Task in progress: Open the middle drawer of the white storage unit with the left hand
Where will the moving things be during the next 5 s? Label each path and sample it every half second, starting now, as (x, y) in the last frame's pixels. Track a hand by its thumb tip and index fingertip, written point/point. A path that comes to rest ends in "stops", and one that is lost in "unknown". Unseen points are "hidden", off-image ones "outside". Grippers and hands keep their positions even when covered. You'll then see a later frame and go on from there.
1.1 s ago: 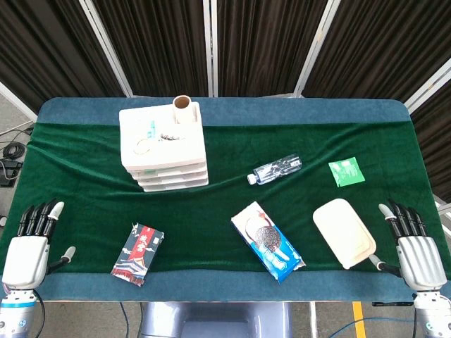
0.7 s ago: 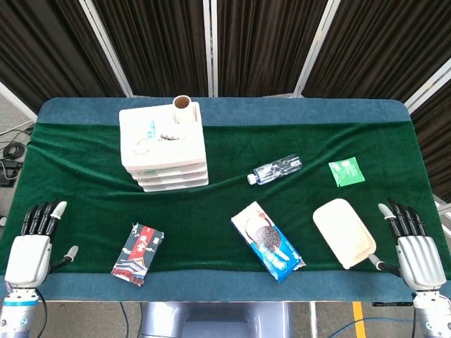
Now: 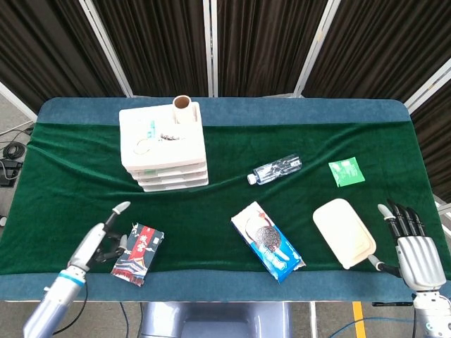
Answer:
translucent plastic drawer: (166, 150) (166, 150) (166, 150) (166, 150) (166, 150) (166, 150) (166, 150) (167, 152) (169, 155) (169, 159) (170, 161)
left robot hand: (125, 237)/(128, 204) (148, 214)/(155, 186) (164, 202)/(170, 176) (168, 199)/(172, 174) (171, 196)/(174, 172) (174, 195)/(177, 171) (175, 196)/(179, 171) (176, 196)/(181, 173) (177, 200)/(183, 176) (178, 204)/(185, 180) (177, 209)/(186, 184)
right robot hand: (370, 256)/(380, 206) (371, 256)/(382, 205) stops

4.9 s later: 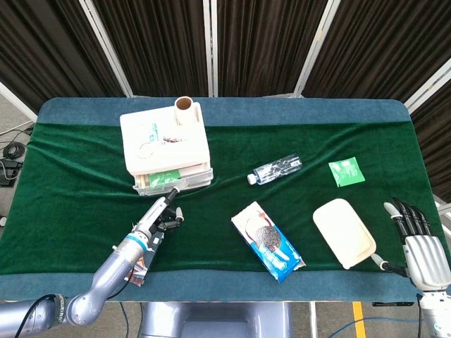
translucent plastic drawer: (170, 161) (169, 162) (169, 162) (169, 162) (169, 162) (169, 162) (169, 163) (171, 168) (173, 174) (173, 178) (173, 182)
left robot hand: (178, 208)/(186, 184) (172, 213)/(182, 187) (162, 220)/(170, 190) (146, 212)/(154, 179) (146, 205)/(153, 174) (151, 204)/(159, 175) (151, 205)/(160, 182) (153, 206)/(162, 190) (157, 213)/(168, 198) (160, 219)/(171, 203) (159, 219)/(169, 197)

